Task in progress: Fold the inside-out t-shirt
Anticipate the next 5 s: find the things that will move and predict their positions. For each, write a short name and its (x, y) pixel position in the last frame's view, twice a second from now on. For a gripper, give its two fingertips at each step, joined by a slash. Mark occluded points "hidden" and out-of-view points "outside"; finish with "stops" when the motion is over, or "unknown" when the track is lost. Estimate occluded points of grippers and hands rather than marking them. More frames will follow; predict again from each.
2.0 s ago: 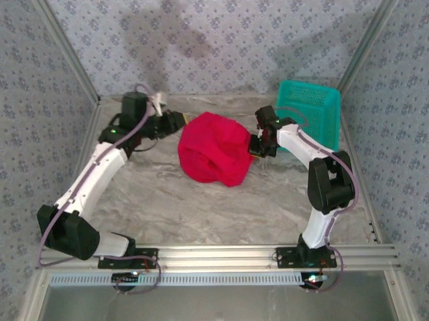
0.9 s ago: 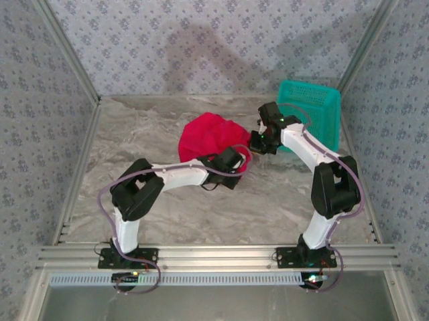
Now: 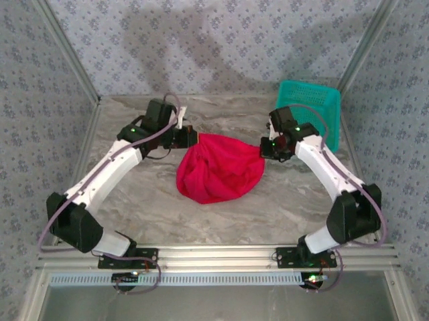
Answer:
red t-shirt: (219, 167) (221, 166) (221, 167) (218, 159) (220, 158) (228, 164) (236, 170) (232, 166) (230, 165) (228, 165) (224, 161)
robot's left gripper: (197, 138)/(197, 138) (199, 139)/(199, 139) (199, 140)/(199, 140) (193, 139)/(193, 139) (192, 138)/(192, 138) (198, 144)/(209, 146) (229, 159)/(238, 163) (230, 134)/(230, 134) (224, 128)/(224, 128) (222, 127)/(222, 127) (190, 122)/(190, 122)
robot's right gripper: (264, 154)/(265, 154) (256, 149)/(264, 150) (230, 169)/(241, 171) (229, 156)/(230, 156) (234, 127)/(235, 127) (241, 137)/(242, 137) (241, 136)/(241, 136) (244, 133)/(244, 133) (249, 146)/(257, 150) (239, 147)/(239, 148) (256, 126)/(256, 127)

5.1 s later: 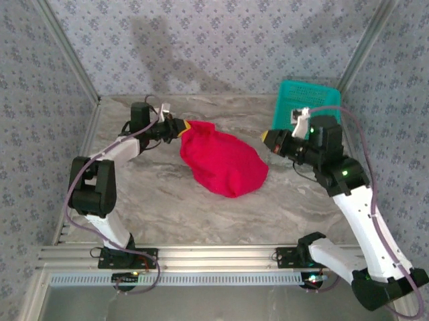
red t-shirt: (223, 160) (226, 162) (225, 159) (229, 160) (235, 166) (236, 167) (237, 168) (228, 160) (205, 142) (220, 153) (225, 157)
robot's left gripper: (190, 126)/(190, 126) (208, 124)/(208, 124) (208, 114)/(208, 114) (214, 118)/(214, 118) (208, 125)/(212, 123) (188, 171)/(196, 169) (177, 187)/(184, 185) (174, 185)/(181, 183) (171, 163)/(180, 161) (174, 158)/(182, 155) (200, 172)/(210, 171)
robot's right gripper: (262, 136)/(262, 136) (234, 153)/(243, 157) (213, 138)/(214, 138) (252, 144)/(252, 144) (285, 167)/(286, 167) (260, 154)/(275, 159) (210, 154)/(225, 150) (206, 135)/(207, 135) (230, 102)/(231, 102) (228, 115)/(231, 116) (237, 133)/(251, 137)

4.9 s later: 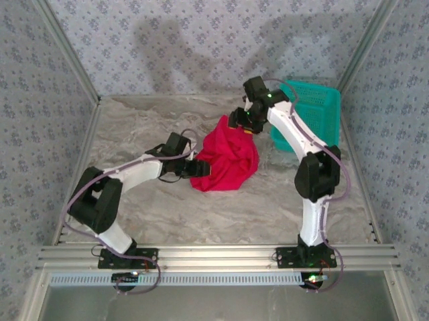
red t-shirt: (225, 157) (225, 157) (208, 134) (215, 133) (211, 149) (205, 159) (203, 157) (207, 159) (210, 166) (210, 170) (210, 170)
robot's left gripper: (199, 173)/(209, 172) (203, 168)/(203, 168) (141, 118)/(141, 118) (111, 97)/(111, 97) (122, 101)/(124, 99) (147, 149)/(157, 145) (167, 188)/(176, 185) (155, 163)/(155, 163) (173, 167)/(173, 167) (176, 172)/(185, 172) (200, 160)/(211, 162)
robot's right gripper: (232, 126)/(245, 130) (242, 142)/(247, 143) (283, 114)/(284, 114) (294, 103)/(294, 103) (268, 102)/(271, 103) (245, 158)/(258, 160) (235, 196)/(245, 197) (250, 169)/(251, 169) (260, 152)/(263, 153) (246, 165)/(257, 166) (253, 176)/(254, 176)

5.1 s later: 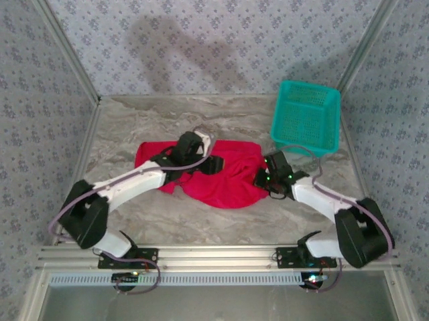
robot's left gripper: (212, 160)/(222, 163) (238, 161)/(248, 165) (245, 157)/(245, 157) (242, 158)/(242, 158) (238, 158)/(238, 158) (233, 141)/(233, 141) (236, 146)/(236, 146) (237, 143)/(237, 143) (235, 143)/(235, 143) (236, 141)/(237, 140) (203, 145)/(210, 142)
robot's right gripper: (256, 180)/(256, 180) (261, 181)/(261, 181) (251, 176)/(260, 182) (245, 164)/(254, 170) (243, 163)/(250, 169) (250, 169)/(251, 169) (257, 181)/(264, 183) (239, 167)/(248, 168) (242, 154)/(243, 154) (262, 162)/(263, 162) (244, 166)/(255, 170)

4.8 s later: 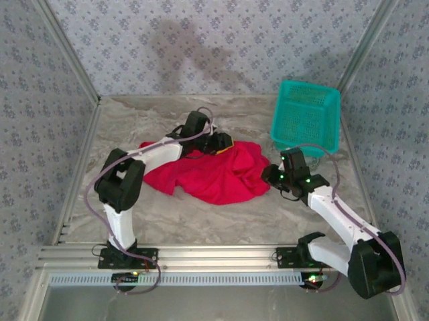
robot's left gripper: (227, 147)/(233, 144) (169, 160)/(178, 157) (151, 180)/(159, 175) (146, 181)/(152, 176) (149, 173)/(156, 168) (150, 174)/(157, 170) (154, 175)/(160, 171) (156, 175)/(162, 171) (156, 175)/(162, 171) (157, 176)/(163, 172) (157, 181)/(162, 178)
robot's right gripper: (263, 174)/(267, 177) (231, 170)/(245, 174) (245, 153)/(246, 153) (278, 160)/(287, 169) (257, 167)/(267, 170) (253, 150)/(253, 150) (243, 123)/(253, 126) (238, 145)/(241, 146) (241, 156)/(249, 156) (246, 148)/(246, 148) (233, 140)/(244, 142)

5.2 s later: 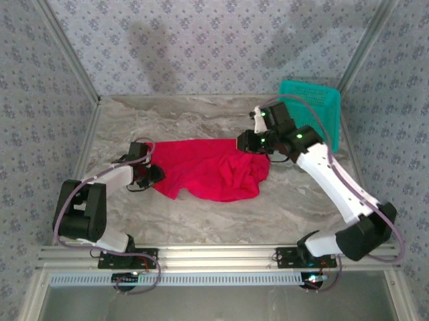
red t-shirt: (208, 168) (208, 168) (208, 168) (208, 168) (208, 168) (209, 166) (209, 165) (208, 165) (206, 165) (205, 159) (201, 135)
robot's left gripper: (157, 180)/(162, 177) (157, 180)/(162, 177) (157, 180)/(162, 177) (157, 179)/(162, 176) (157, 179)/(163, 176) (153, 179)/(158, 176) (148, 173)/(155, 168) (149, 187)/(157, 182) (143, 182)/(148, 179) (144, 173)/(144, 173) (99, 91)/(99, 91)
robot's right gripper: (238, 145)/(242, 145) (231, 172)/(234, 171) (238, 178)/(243, 177) (228, 175)/(234, 174) (224, 176)/(225, 176) (253, 142)/(253, 142) (257, 137)/(257, 137) (262, 142)/(263, 142) (262, 142)/(263, 142) (264, 141)/(264, 141) (296, 104)/(297, 104)

